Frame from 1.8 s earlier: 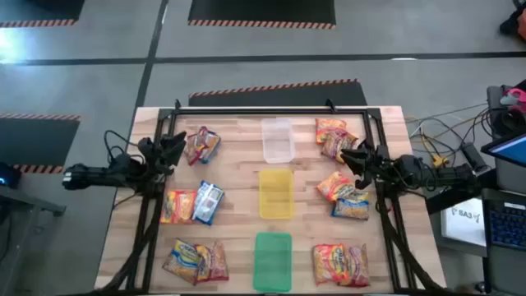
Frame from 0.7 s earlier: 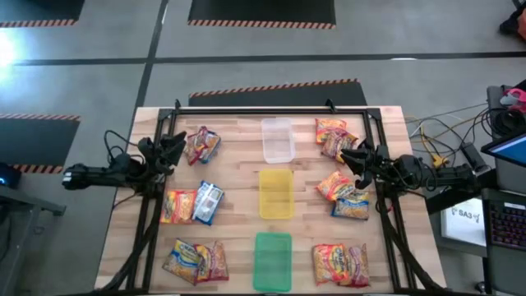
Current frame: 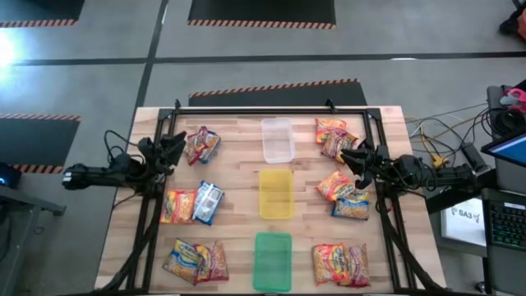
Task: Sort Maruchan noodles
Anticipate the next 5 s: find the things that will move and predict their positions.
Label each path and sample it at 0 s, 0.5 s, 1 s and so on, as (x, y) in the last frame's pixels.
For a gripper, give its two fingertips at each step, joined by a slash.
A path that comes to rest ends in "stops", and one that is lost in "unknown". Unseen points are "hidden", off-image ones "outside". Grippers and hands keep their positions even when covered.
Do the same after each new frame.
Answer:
robot's left gripper: (187, 133)/(186, 141) (187, 133)/(186, 141) (187, 133)/(186, 141) (187, 133)/(186, 141) (187, 133)/(186, 141) (187, 133)/(186, 141) (187, 133)/(186, 141) (186, 132)/(186, 139) (185, 131)/(186, 138) (193, 136)/(194, 145) (204, 136)/(209, 145)

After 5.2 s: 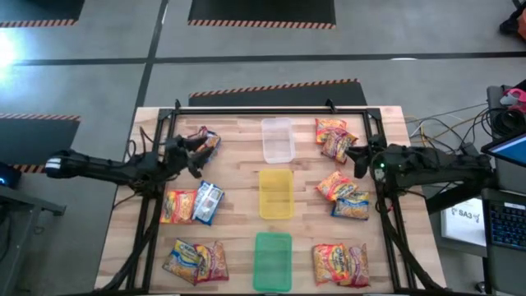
robot's left gripper: (209, 138)/(214, 147) (215, 142)/(221, 151) (219, 144)/(225, 153) (219, 143)/(226, 153) (219, 135)/(227, 148) (220, 133)/(228, 145) stops
robot's right gripper: (342, 154)/(345, 151) (344, 156)/(352, 152) (348, 150)/(356, 146) (347, 139)/(355, 136) (342, 135)/(349, 132) (339, 137)/(346, 133) (344, 134)/(345, 134) (345, 136)/(345, 136) (345, 146)/(352, 145) (341, 153)/(350, 152) (341, 155)/(351, 154)

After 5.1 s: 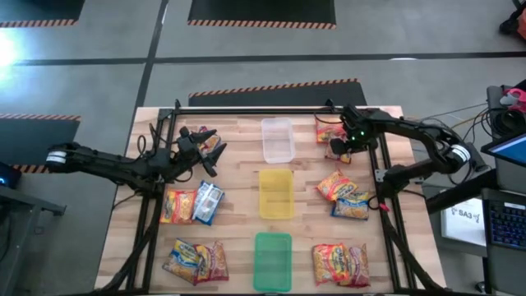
maroon noodle packet: (339, 148) (339, 148) (338, 149) (337, 149) (335, 150) (335, 148) (334, 146) (331, 145) stops
robot's left gripper: (217, 131)/(226, 143) (217, 131)/(226, 143) (217, 131)/(226, 143) (217, 131)/(226, 143) (217, 131)/(226, 143) (217, 131)/(226, 143) (217, 131)/(226, 143) (228, 135)/(235, 149) (256, 133)/(264, 145) (290, 138)/(295, 151) (304, 137)/(309, 149)
robot's right gripper: (342, 156)/(351, 155) (342, 154)/(351, 153) (349, 154)/(359, 152) (341, 157)/(350, 155) (337, 164)/(346, 162) (339, 162)/(343, 160) (338, 157)/(342, 156) (337, 150)/(339, 149) (339, 148)/(344, 147) (338, 150)/(344, 148) (332, 150)/(339, 148)

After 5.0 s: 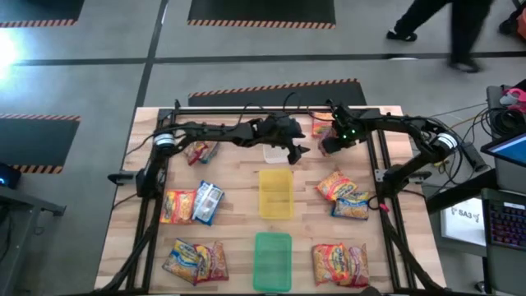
maroon noodle packet: (330, 141) (326, 139) (323, 136) (321, 135) (322, 135) (323, 135) (323, 135) (323, 135) (323, 135) (321, 133) (317, 131)
green plastic container: (272, 262) (272, 262) (272, 262) (272, 262) (274, 262) (274, 260) (279, 259) (283, 259) (285, 259) (281, 261) (278, 263)
robot's left gripper: (305, 137)/(309, 148) (312, 138)/(316, 150) (309, 135)/(313, 147) (304, 130)/(308, 140) (307, 129)/(313, 138) (310, 123)/(317, 132) (311, 130)/(317, 138) (312, 133)/(316, 138) (313, 134)/(315, 137) (313, 130)/(315, 134) (310, 124)/(313, 127)
robot's right gripper: (332, 150)/(339, 148) (330, 147)/(336, 144) (328, 147)/(333, 145) (329, 146)/(335, 144) (328, 147)/(334, 144) (329, 148)/(335, 144) (328, 148)/(334, 144) (327, 148)/(332, 144) (325, 148)/(330, 144) (326, 143)/(331, 139) (327, 136)/(333, 132)

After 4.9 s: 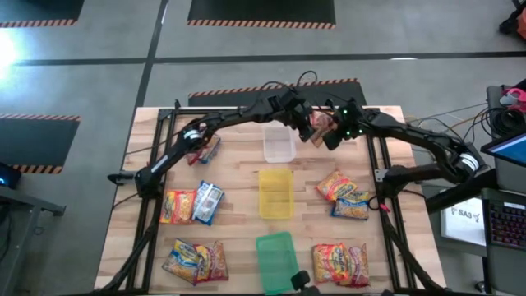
maroon noodle packet: (319, 131) (309, 133) (303, 133) (301, 132) (300, 132) (300, 134) (303, 140) (310, 155) (310, 156) (312, 163) (314, 166)
robot's left gripper: (312, 126)/(314, 129) (306, 117)/(308, 119) (299, 124)/(300, 125) (296, 131)/(297, 134) (291, 139)/(292, 141) (275, 136)/(276, 138) (260, 137)/(260, 139) (259, 138)/(260, 140) (272, 147)/(273, 149) (274, 155)/(275, 157) (274, 155)/(275, 157)
robot's right gripper: (327, 137)/(332, 133) (329, 135)/(335, 131) (329, 136)/(335, 132) (323, 133)/(328, 130) (309, 127)/(314, 123) (300, 126)/(304, 123) (306, 139)/(309, 136) (317, 159)/(320, 155) (314, 148)/(317, 144) (317, 157)/(320, 154) (323, 159)/(325, 156)

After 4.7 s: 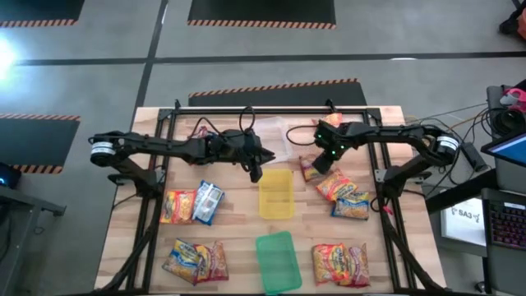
robot's right gripper: (324, 163)/(326, 161) (323, 162)/(324, 157) (321, 169)/(319, 160) (321, 174)/(318, 166) (313, 171)/(317, 164) (316, 168)/(313, 160) (321, 174)/(317, 167) (319, 176)/(316, 169) (311, 171)/(315, 166) (314, 162)/(316, 156) (319, 162)/(315, 157)

